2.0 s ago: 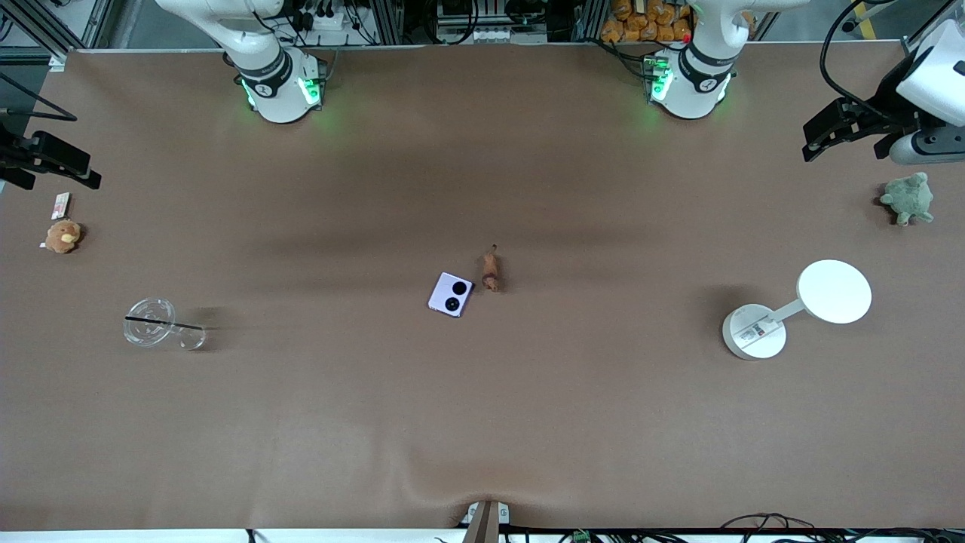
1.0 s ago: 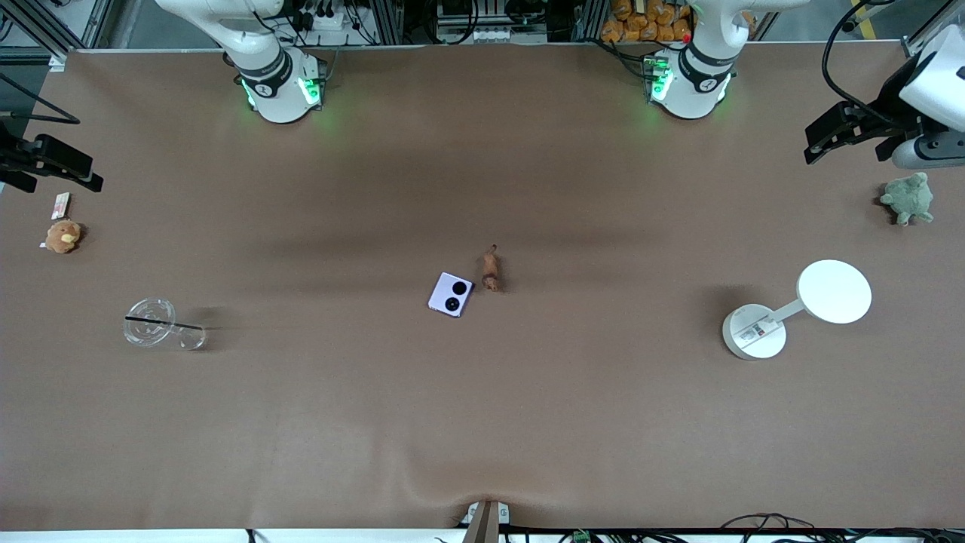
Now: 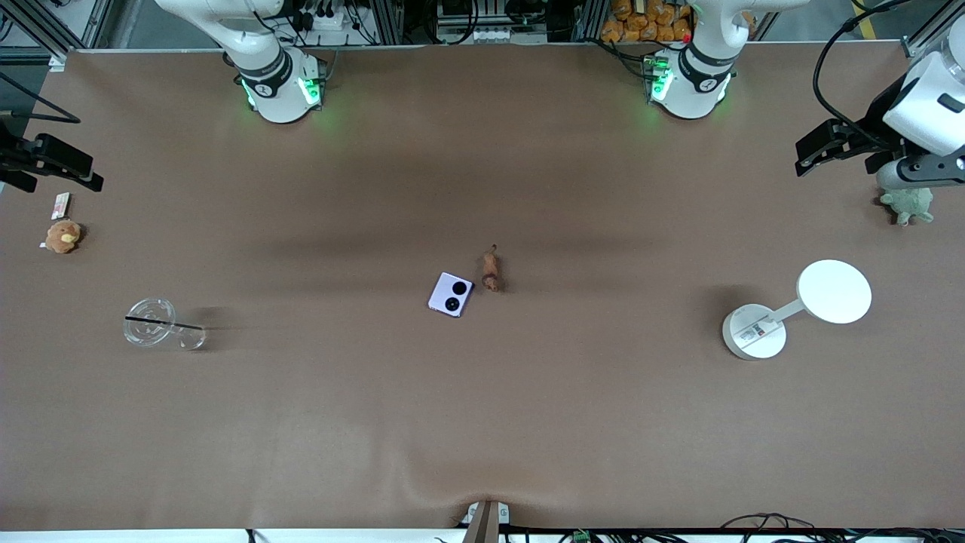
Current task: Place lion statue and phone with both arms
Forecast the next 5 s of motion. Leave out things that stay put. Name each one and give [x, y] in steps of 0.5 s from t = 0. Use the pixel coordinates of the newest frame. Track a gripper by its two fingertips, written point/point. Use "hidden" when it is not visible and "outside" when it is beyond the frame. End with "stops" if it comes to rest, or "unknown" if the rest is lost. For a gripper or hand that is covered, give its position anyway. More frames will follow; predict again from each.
robot's left gripper: [801, 173]/[865, 169] [782, 185]/[844, 179] [726, 210]/[784, 204] [669, 239]/[723, 234] [604, 247]/[655, 241] [523, 258]/[568, 247] [474, 278]/[515, 266] [466, 284]/[501, 276] [480, 287]/[499, 283] [487, 289]/[502, 286] [529, 306]/[546, 302]
robot's right gripper: [37, 186]/[100, 186] [47, 189]/[109, 187] [68, 187]/[130, 182] [69, 184]/[130, 180] [94, 196]/[151, 193] [106, 188]/[160, 186] [104, 187]/[159, 184] [68, 200]/[128, 197] [71, 211]/[131, 208] [99, 219]/[155, 215] [201, 244]/[255, 243]

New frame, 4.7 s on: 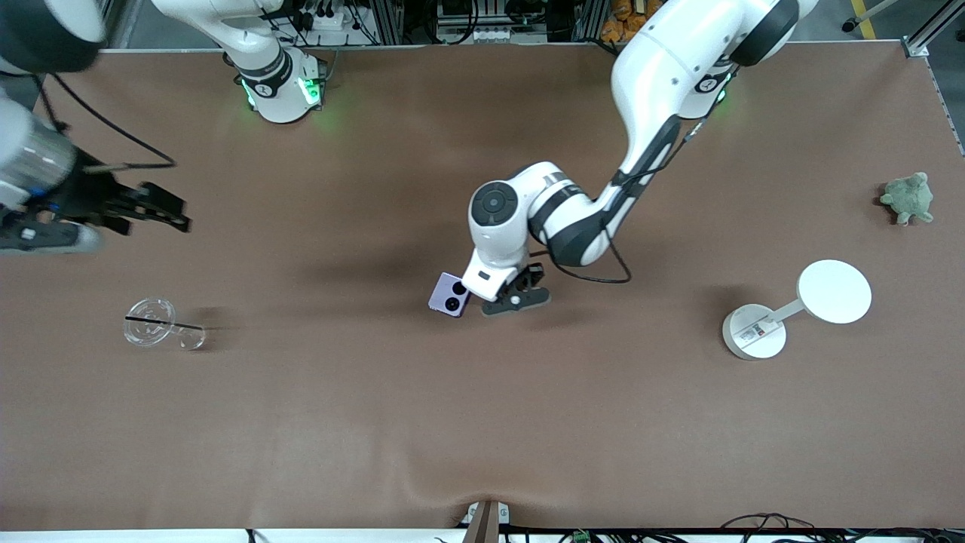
lavender flip phone: [451, 294] [451, 294] [451, 294] [451, 294] [451, 294] [451, 294] [451, 294] [450, 294] [389, 313] [287, 340] [209, 345]
robot's left gripper: [501, 295]/[517, 291] [559, 316]/[577, 312] [644, 328]/[662, 325] [696, 338]/[713, 338] [700, 341]/[716, 341] [698, 343]/[714, 345] [691, 343]/[722, 345] [698, 345]/[743, 348] [701, 327]/[752, 332] [709, 319]/[765, 322] [742, 318]/[803, 318]
robot's right gripper: [128, 228]/[184, 225] [258, 254]/[310, 254] [322, 271]/[369, 269] [371, 276]/[411, 284] [415, 279]/[453, 290] [435, 281]/[471, 290] [434, 284]/[469, 295] [436, 285]/[466, 297] [413, 291]/[445, 301] [269, 335]/[306, 337] [192, 340]/[228, 340]

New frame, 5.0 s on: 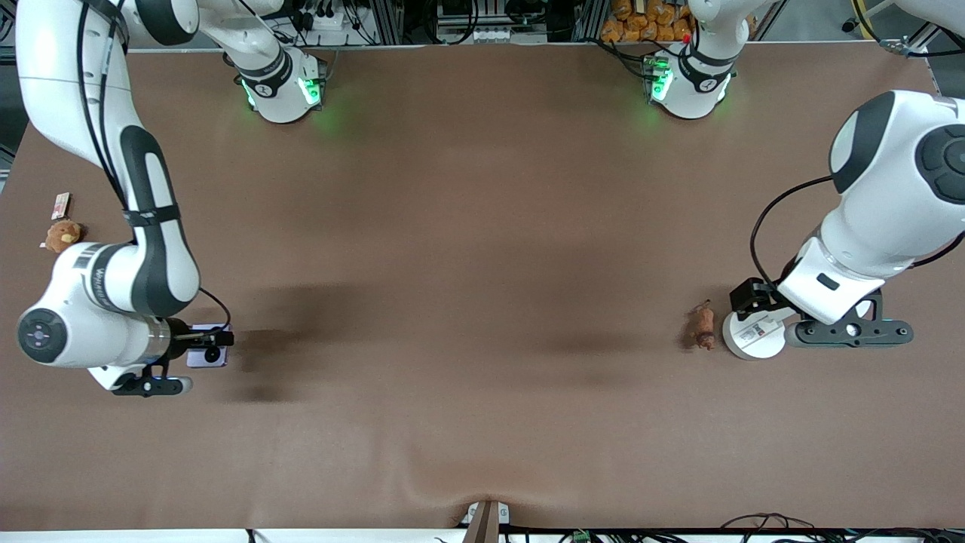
lavender flip phone: [208, 345] [228, 342] [235, 341] stops
robot's left gripper: [743, 318]/[803, 317] [770, 304]/[831, 301] [771, 265]/[838, 261] [788, 226]/[859, 224] [801, 201]/[868, 196] [812, 190]/[878, 185] [816, 185]/[882, 178] [806, 183]/[871, 178] [803, 182]/[867, 178] [801, 183]/[865, 180] [794, 187]/[857, 184]
robot's right gripper: [193, 340]/[228, 340] [213, 337]/[247, 338] [221, 327]/[253, 333] [213, 331]/[252, 337] [181, 334]/[224, 336] [132, 313]/[181, 309] [76, 271]/[133, 264] [58, 228]/[116, 224] [49, 197]/[110, 192] [44, 183]/[107, 179] [46, 181]/[109, 178]

